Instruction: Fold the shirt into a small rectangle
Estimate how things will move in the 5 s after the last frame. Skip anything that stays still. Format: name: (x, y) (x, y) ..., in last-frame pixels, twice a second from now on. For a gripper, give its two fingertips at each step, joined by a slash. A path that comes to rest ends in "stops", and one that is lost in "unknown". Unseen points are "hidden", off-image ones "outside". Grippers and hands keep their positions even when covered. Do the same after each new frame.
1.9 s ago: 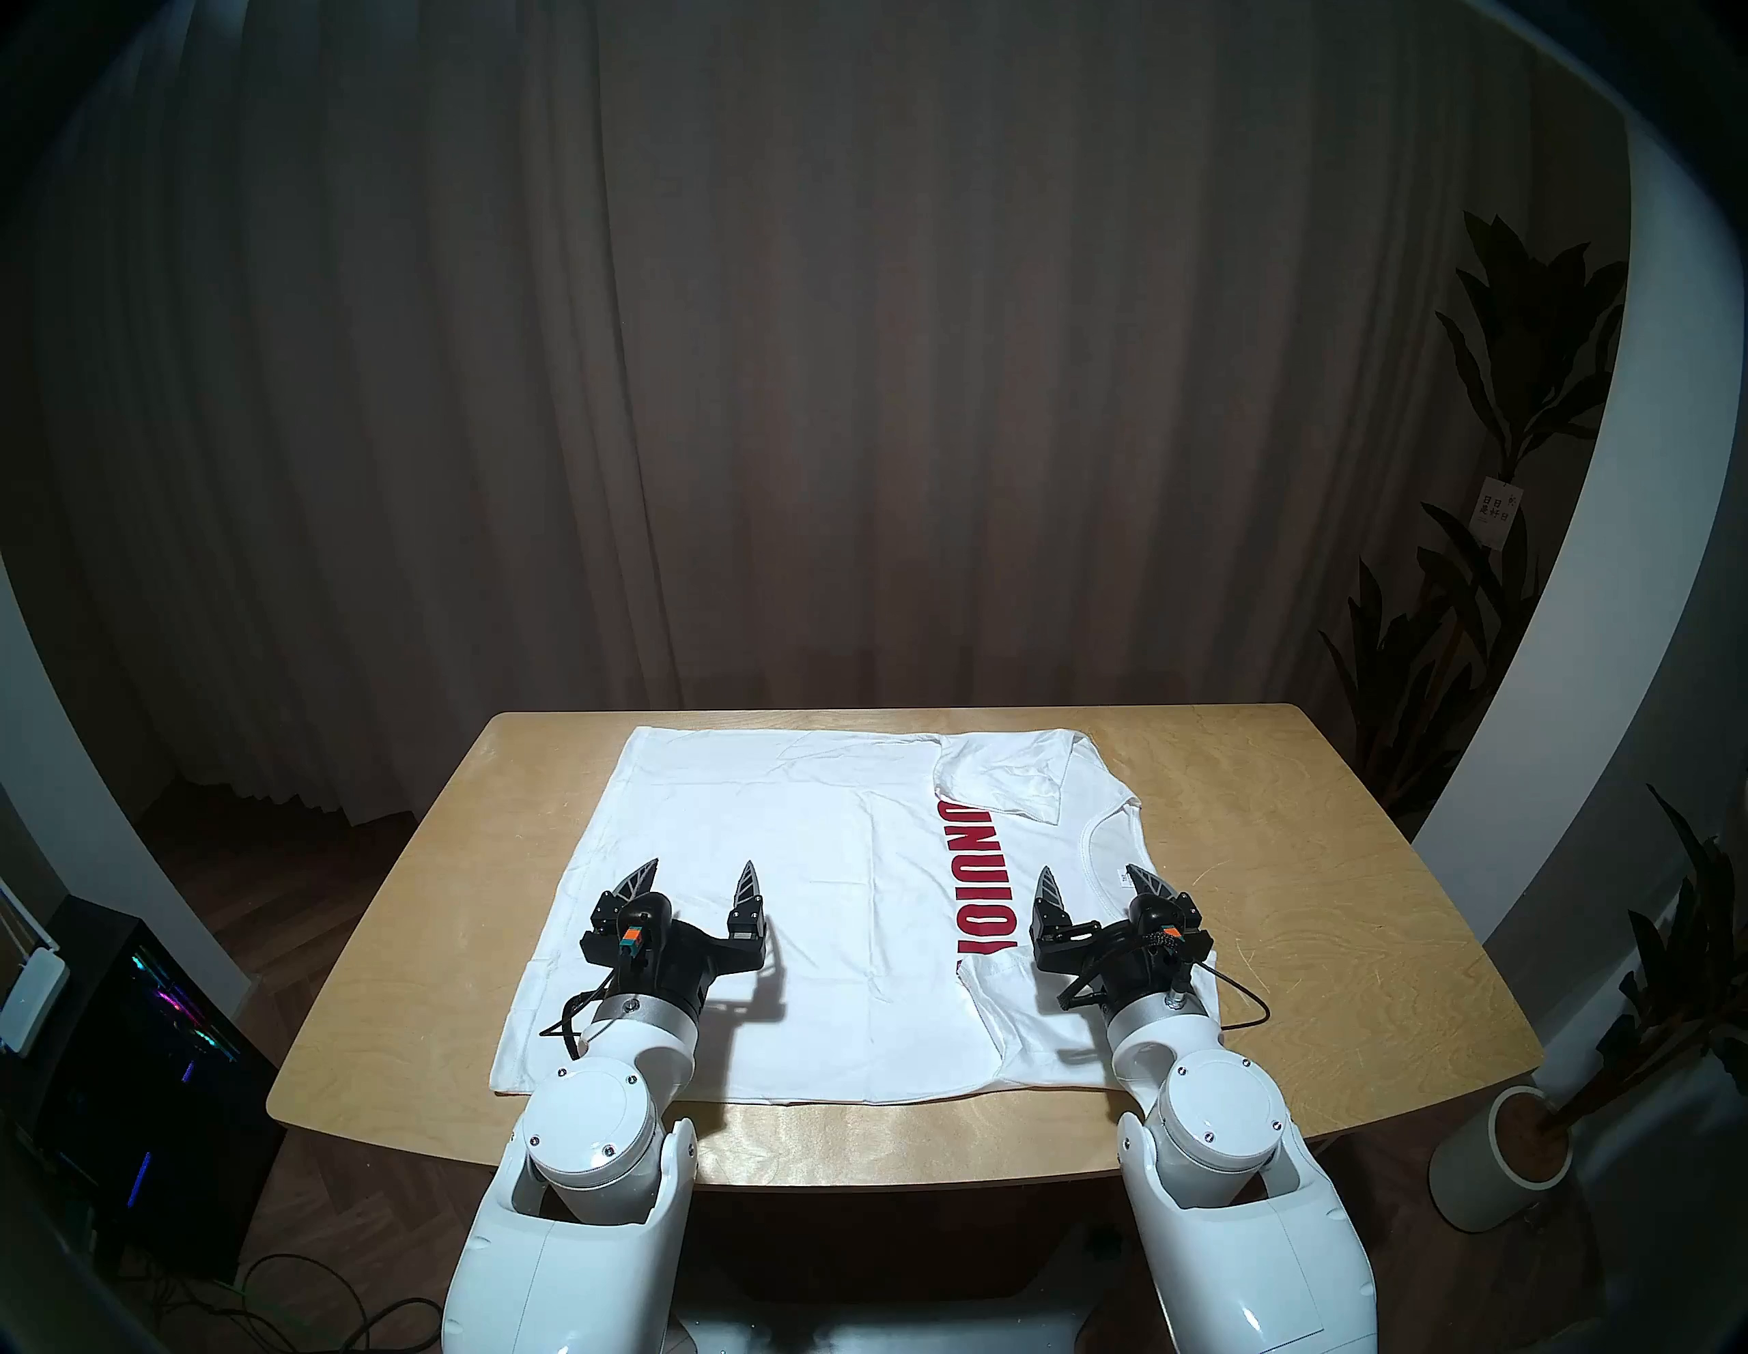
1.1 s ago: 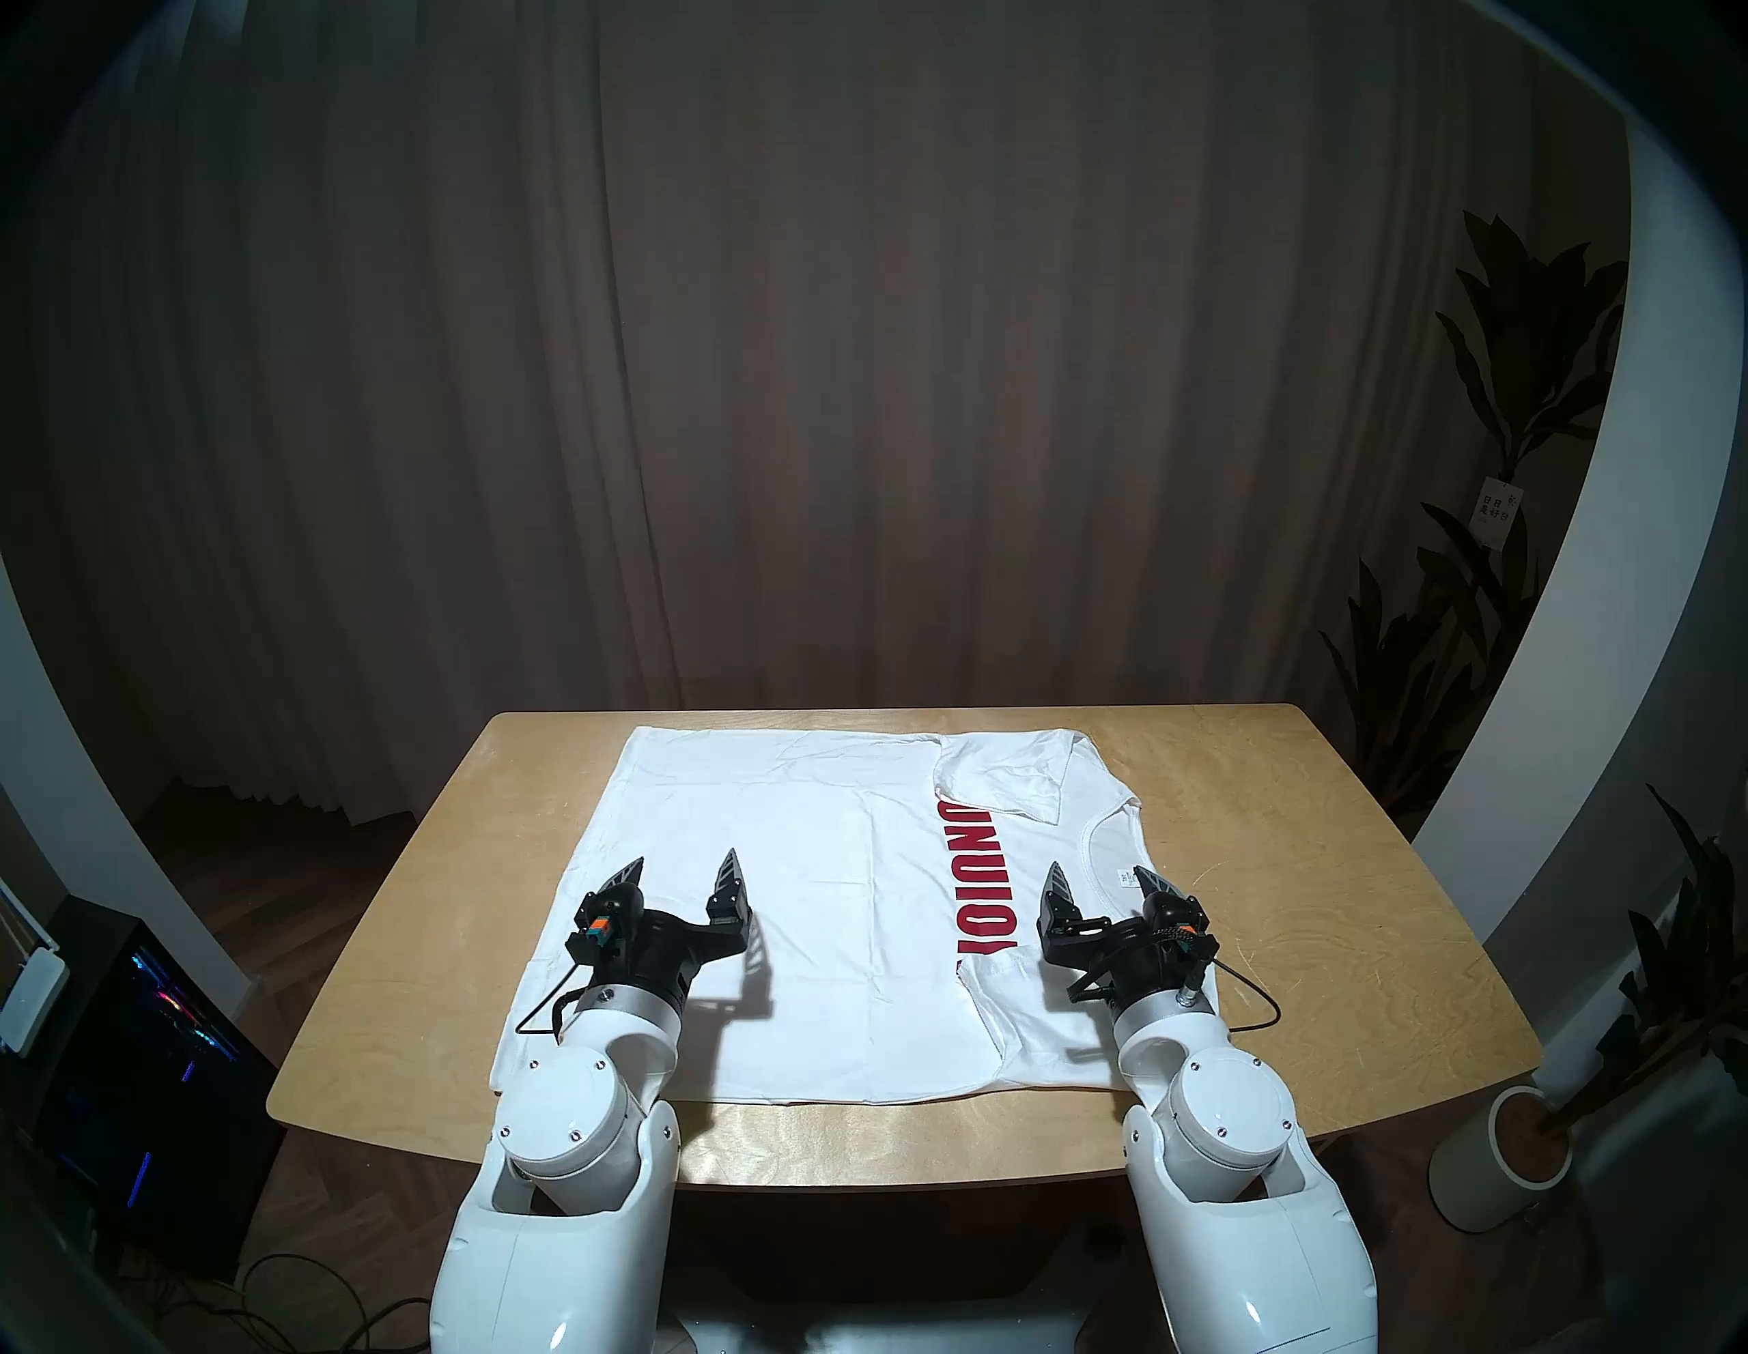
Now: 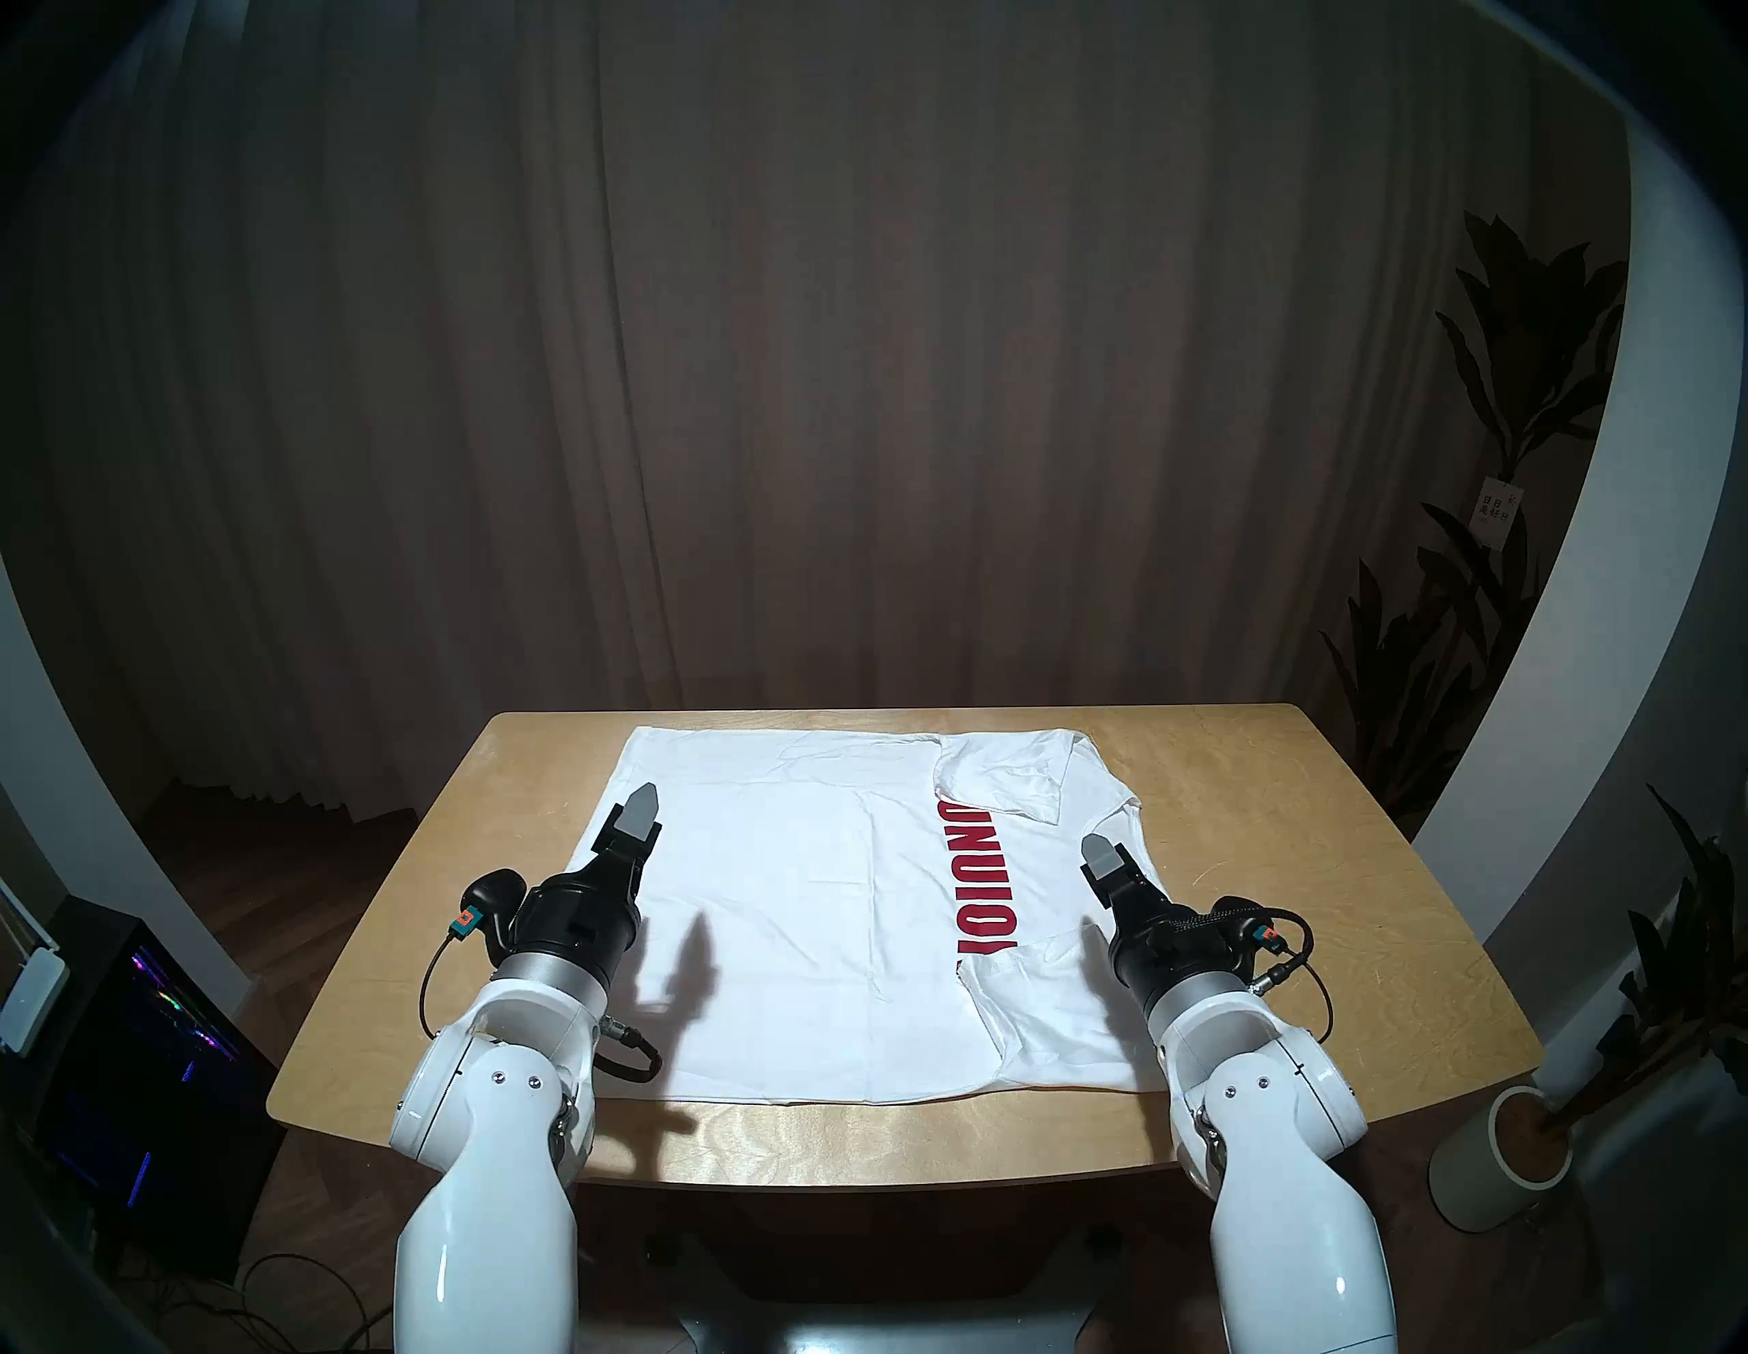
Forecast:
robot's left gripper: (619, 848)/(651, 792) (600, 875)/(613, 806) (612, 911)/(608, 837) (593, 977)/(588, 902) (597, 1017)/(586, 941) (596, 1051)/(589, 971) (564, 1078)/(566, 993) (571, 1097)/(563, 1016) (568, 1110)/(573, 1027) (558, 1113)/(567, 1030) (543, 1114)/(549, 1032)
robot's right gripper: (1118, 893)/(1086, 838) (1120, 910)/(1106, 839) (1132, 934)/(1130, 858) (1150, 950)/(1156, 878) (1153, 1009)/(1163, 938) (1164, 1033)/(1174, 959) (1189, 1053)/(1193, 971) (1173, 1060)/(1186, 977) (1159, 1090)/(1171, 1005) (1163, 1093)/(1175, 1010) (1167, 1106)/(1180, 1022)

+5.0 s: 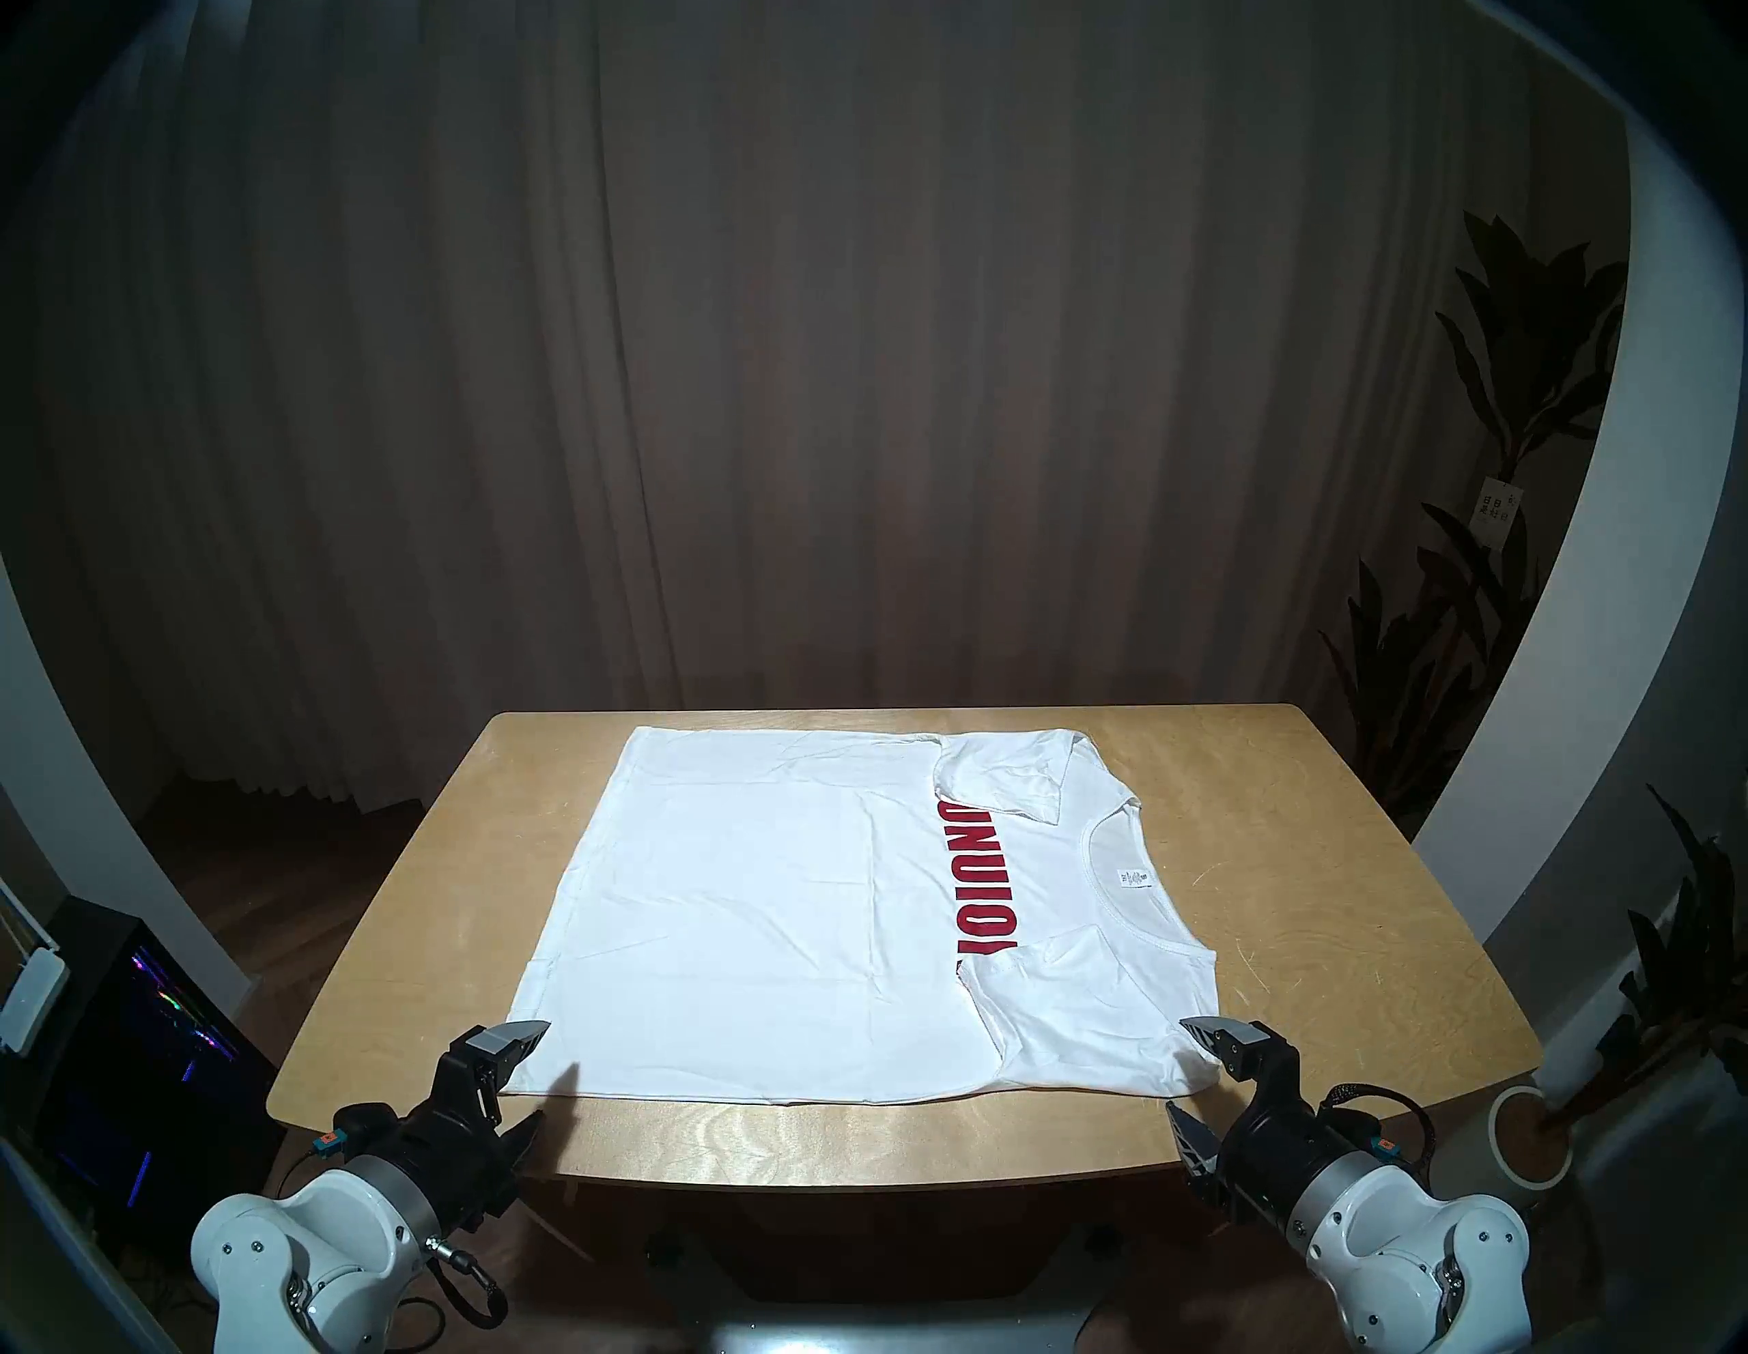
white T-shirt with red lettering: (855, 914) (855, 914) (855, 914) (855, 914) (855, 914) (857, 914) (859, 909) (860, 893) (860, 870) (860, 849) (860, 838)
robot's left gripper: (543, 1114)/(549, 1032) (535, 1104)/(542, 1025) (542, 1090)/(555, 1012) (545, 1091)/(570, 1013) (550, 1101)/(579, 1023) (561, 1094)/(590, 1018) (567, 1056)/(568, 1052) (554, 1010)/(555, 1008) (572, 942)/(573, 939) (570, 889)/(571, 887) (585, 854)/(586, 852)
robot's right gripper: (1167, 1106)/(1180, 1022) (1160, 1110)/(1172, 1027) (1151, 1091)/(1162, 1014) (1150, 1090)/(1161, 1008) (1154, 1074)/(1166, 994) (1154, 1048)/(1162, 969) (1166, 1035)/(1169, 994) (1197, 991)/(1197, 988) (1193, 922)/(1194, 920) (1161, 868)/(1161, 866) (1140, 821)/(1140, 818)

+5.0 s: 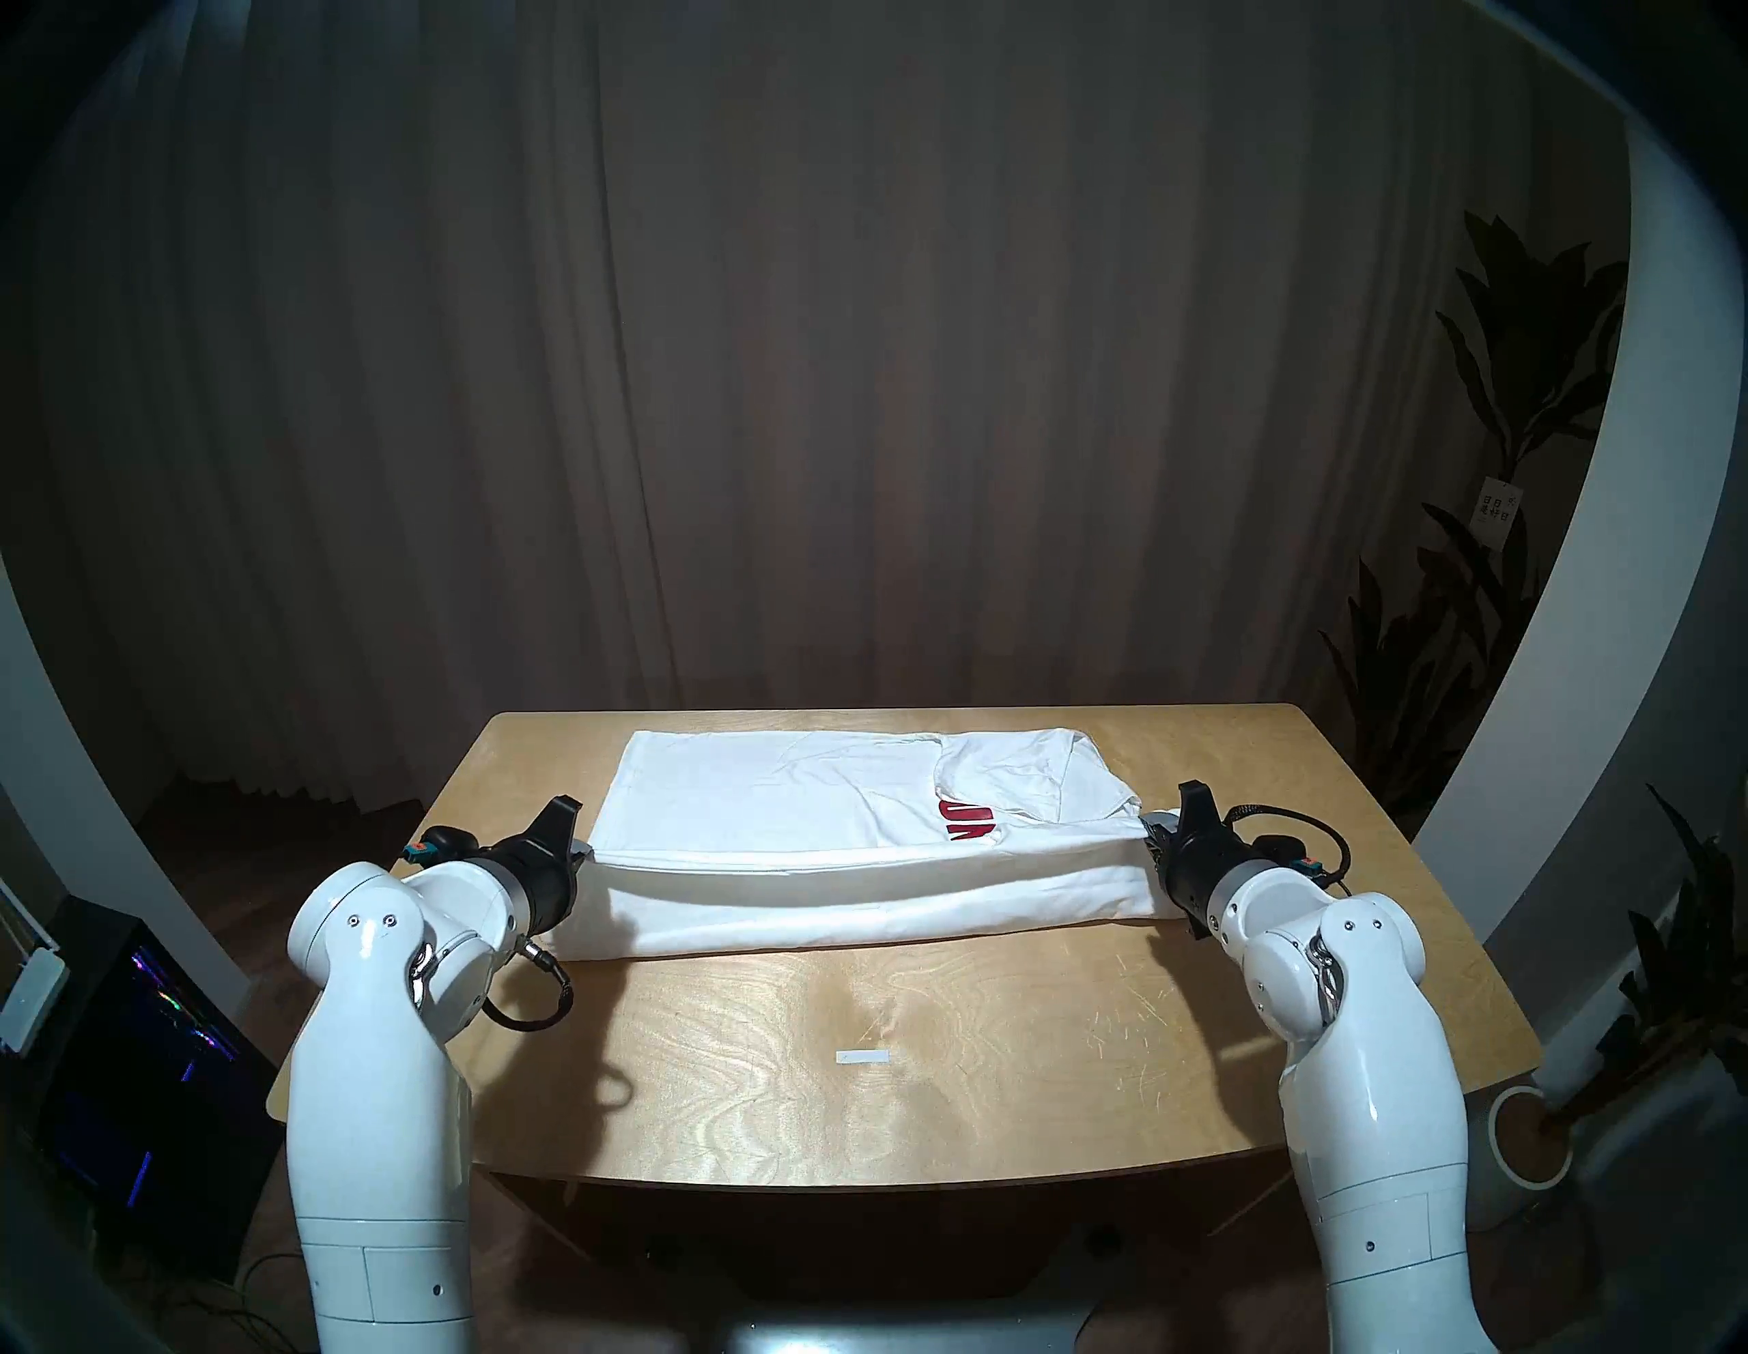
white T-shirt with red lettering: (860, 838) (869, 822) (867, 815) (864, 809) stops
robot's left gripper: (585, 854)/(586, 852) (608, 798)/(609, 796) (615, 772)/(616, 770) (622, 739)/(623, 737) (634, 727)/(636, 725) (641, 723)/(642, 722) (649, 711)/(650, 709) (645, 714)/(656, 700) (626, 720)/(667, 669) (628, 671)/(668, 621) (629, 673)/(673, 626)
robot's right gripper: (1140, 821)/(1140, 818) (1137, 792)/(1137, 790) (1126, 768)/(1126, 766) (1115, 746)/(1115, 744) (1109, 732)/(1109, 730) (1104, 716)/(1103, 714) (1097, 699)/(1096, 697) (1099, 699)/(1096, 688) (1110, 703)/(1102, 675) (1133, 673)/(1117, 613) (1111, 641)/(1086, 587)

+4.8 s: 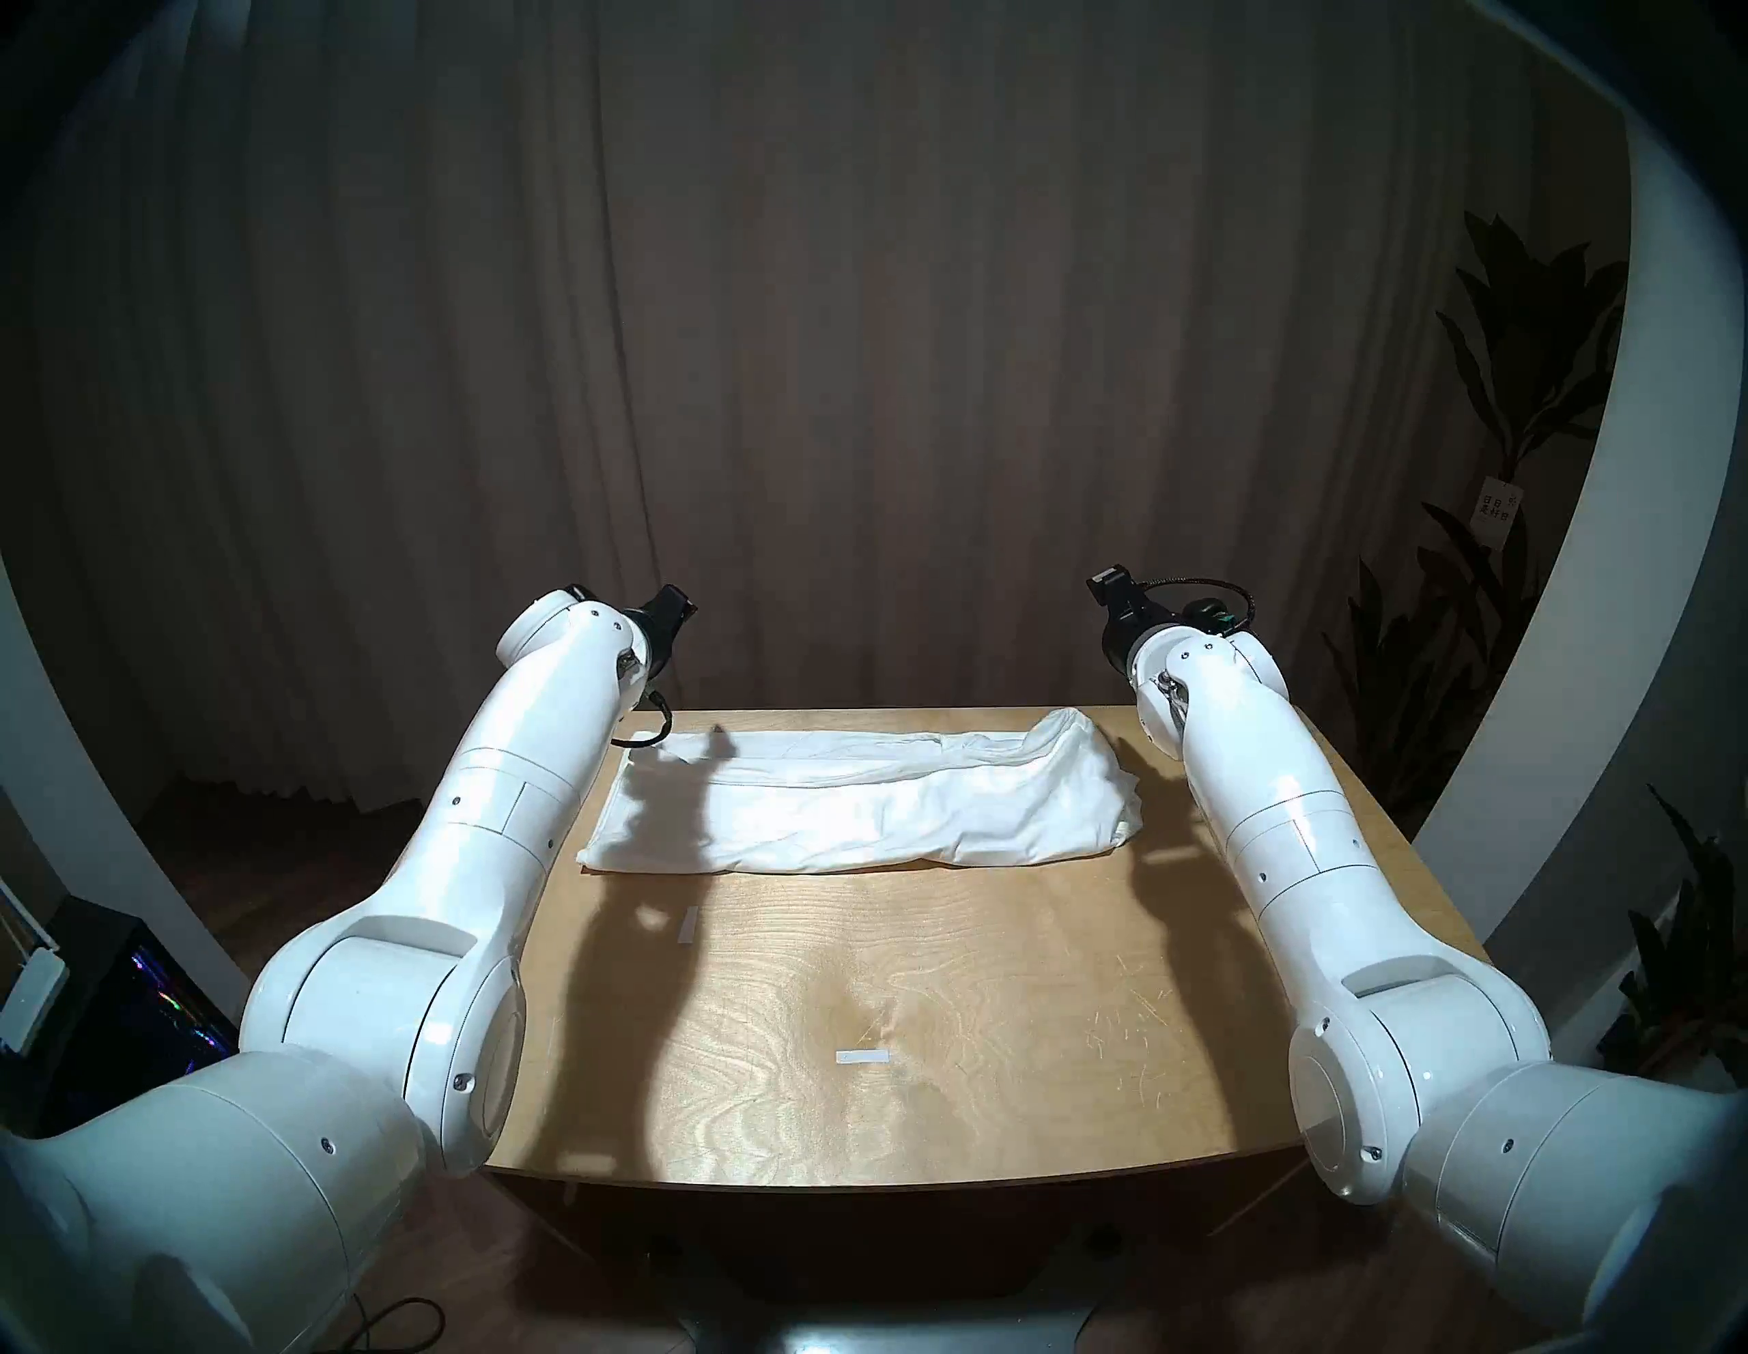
robot's left gripper: (637, 658)/(680, 610) (603, 699)/(646, 652) (578, 726)/(619, 679) (593, 742)/(631, 693) (593, 722)/(626, 671) (573, 706)/(599, 653) (564, 755)/(583, 695) (579, 765)/(600, 707) (570, 756)/(617, 714) (552, 737)/(620, 717) (536, 739)/(603, 717)
robot's right gripper: (1121, 638)/(1099, 581) (1105, 665)/(1080, 611) (1105, 722)/(1081, 669) (1126, 764)/(1108, 710) (1154, 804)/(1141, 747) (1193, 836)/(1191, 772) (1147, 870)/(1144, 803) (1143, 851)/(1138, 788) (1132, 833)/(1124, 771) (1118, 819)/(1108, 760) (1131, 852)/(1125, 789)

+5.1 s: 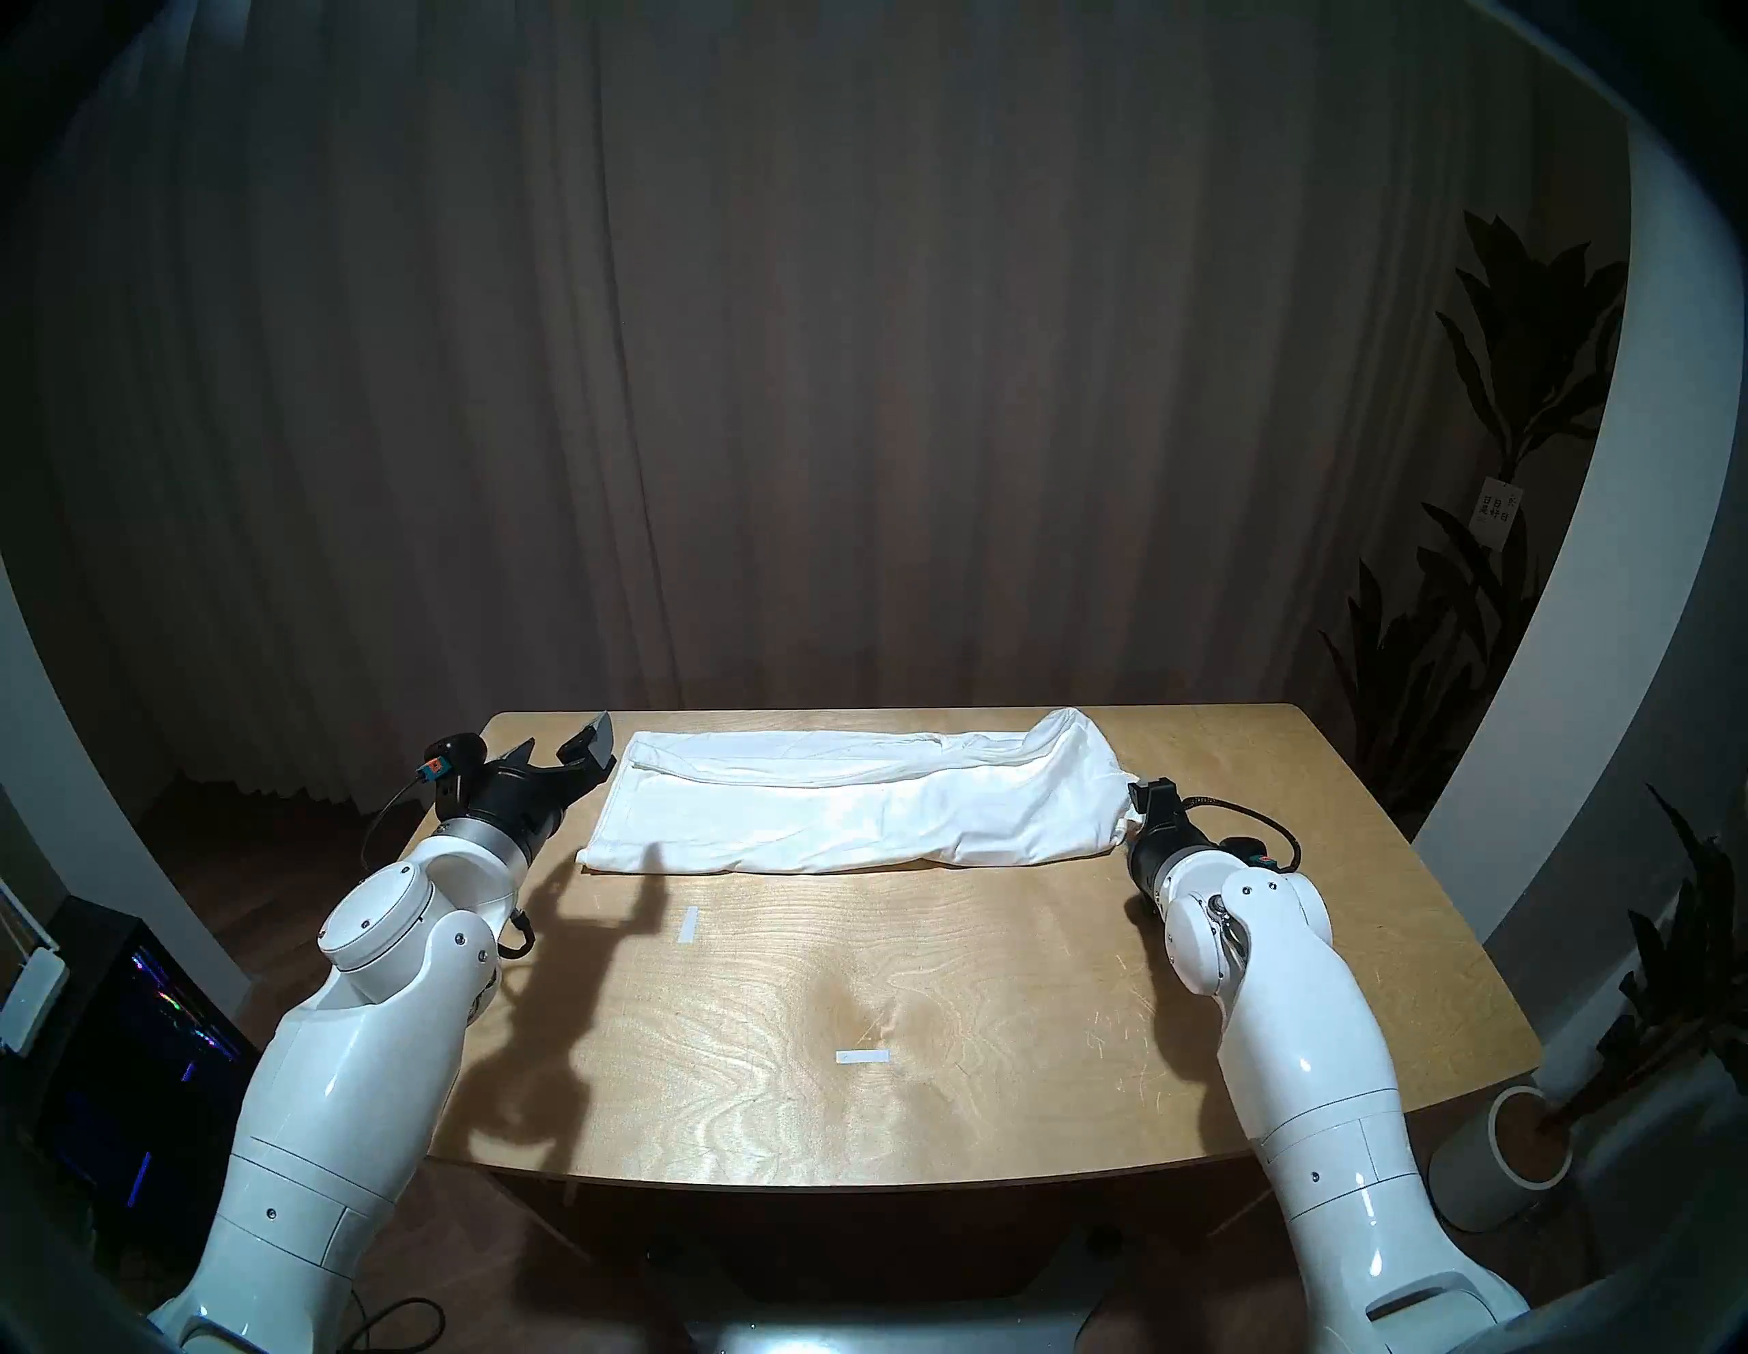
white T-shirt with red lettering: (863, 800) (863, 800) (861, 800) (859, 800) (857, 800) (852, 798) (847, 797) (830, 796) (812, 794) (792, 791) (778, 789)
robot's left gripper: (537, 741)/(603, 718) (524, 750)/(587, 721) (505, 767)/(563, 731) (492, 769)/(548, 728) (480, 784)/(535, 741) (471, 797)/(526, 752) (462, 805)/(516, 757) (449, 816)/(502, 765) (416, 839)/(467, 783) (361, 881)/(409, 820) (316, 907)/(362, 843)
robot's right gripper: (1135, 857)/(1130, 792) (1136, 835)/(1126, 775) (1131, 829)/(1115, 771) (1120, 819)/(1097, 764) (1109, 810)/(1080, 759) (1090, 788)/(1078, 770) (1060, 772)/(1057, 769) (1029, 733)/(1025, 731) (966, 722)/(963, 721) (907, 708)/(903, 706) (861, 716)/(857, 714)

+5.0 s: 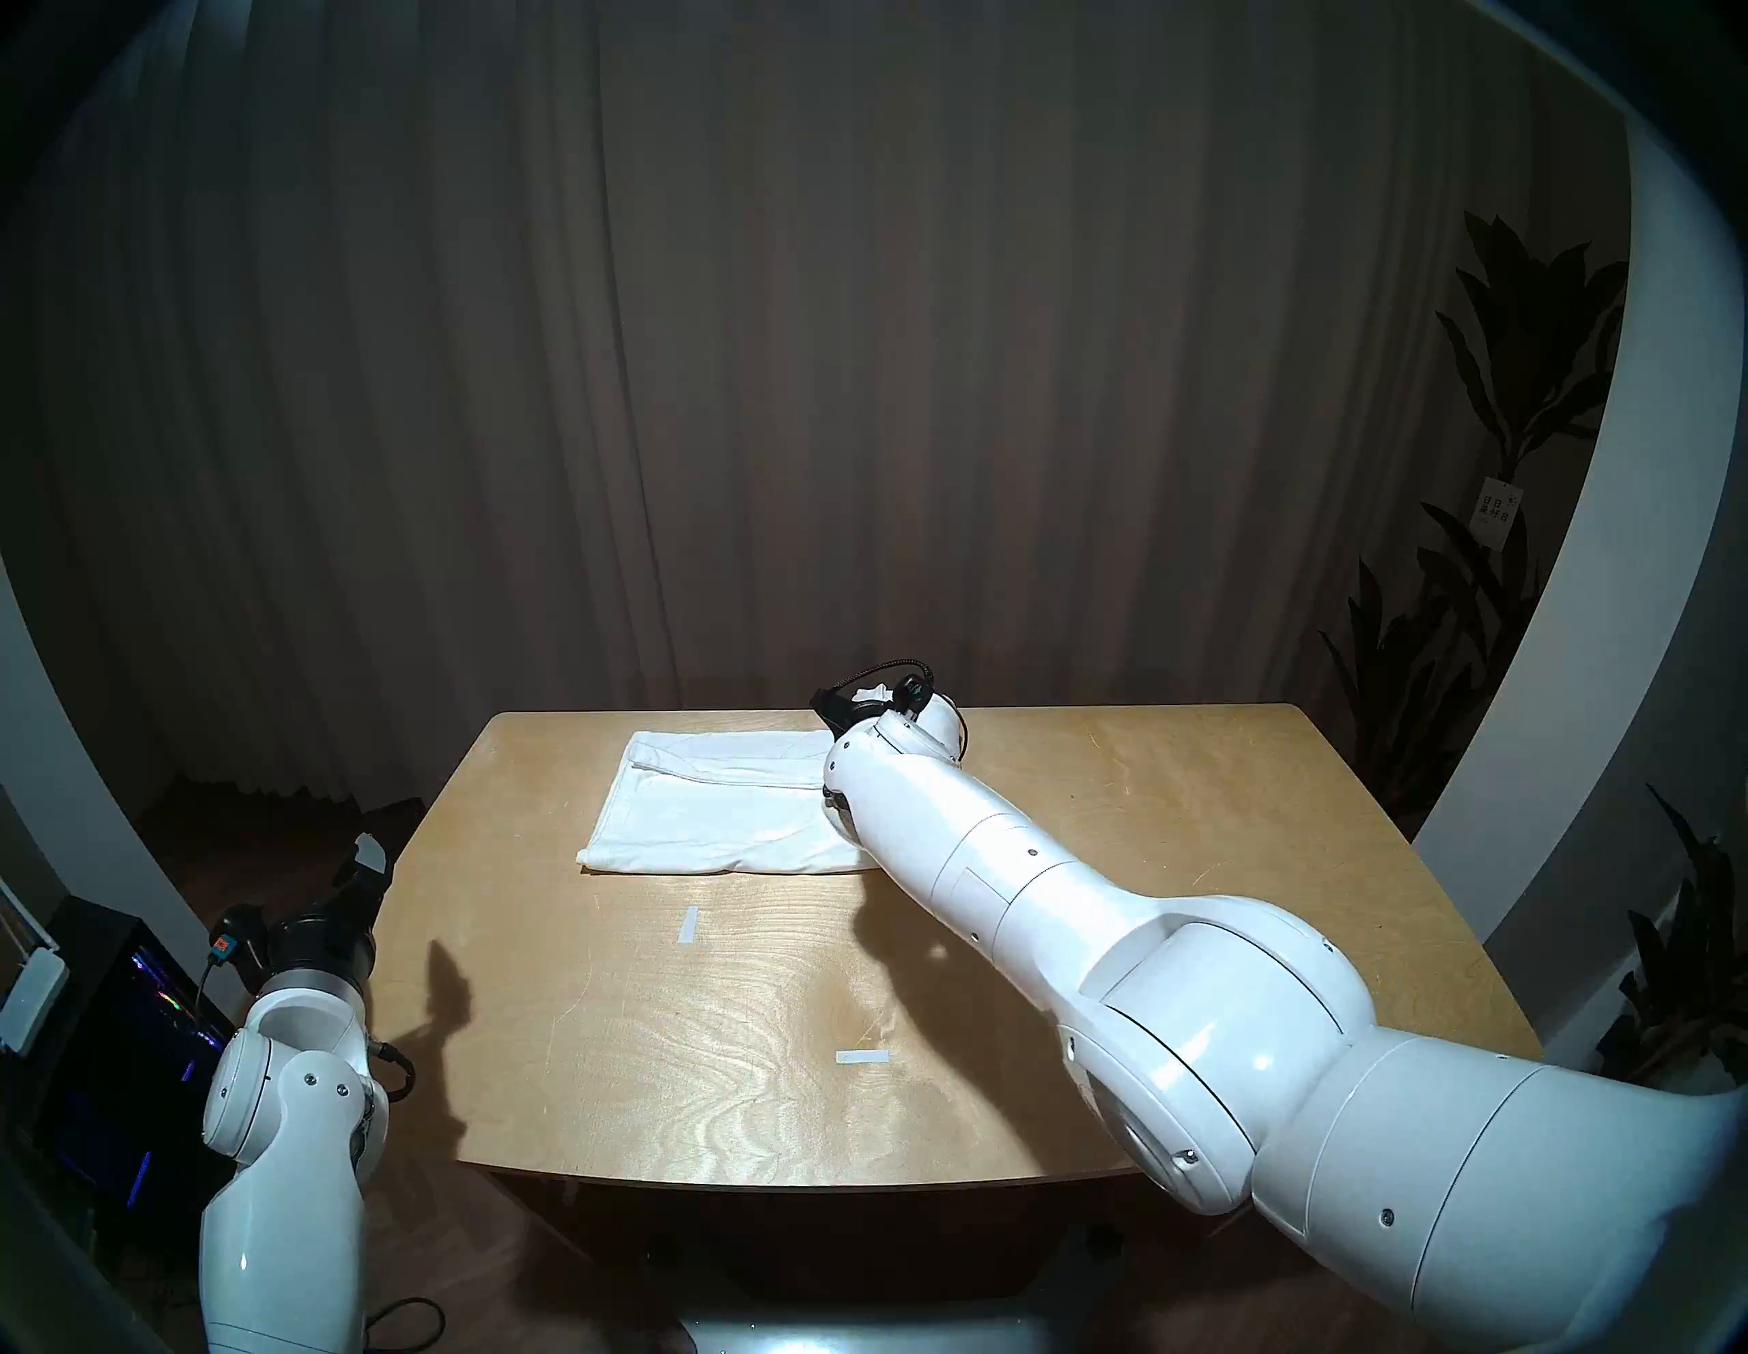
white T-shirt with red lettering: (778, 789) (762, 792) (751, 794) stops
robot's left gripper: (316, 907)/(362, 843) (272, 925)/(315, 859) (219, 962)/(254, 895) (190, 1004)/(214, 937) (182, 1015)/(200, 948) (177, 1023)/(190, 957) (178, 1029)/(189, 963) (215, 983)/(242, 915) (244, 955)/(278, 888) (231, 967)/(263, 900) (223, 966)/(256, 901)
robot's right gripper: (861, 716)/(857, 714) (803, 725)/(800, 722) (752, 711)/(749, 707) (726, 716)/(723, 713) (706, 720)/(703, 717) (694, 719)/(691, 716) (699, 732)/(648, 682) (712, 727)/(667, 674) (724, 781)/(682, 731) (675, 804)/(628, 757) (631, 800)/(577, 759)

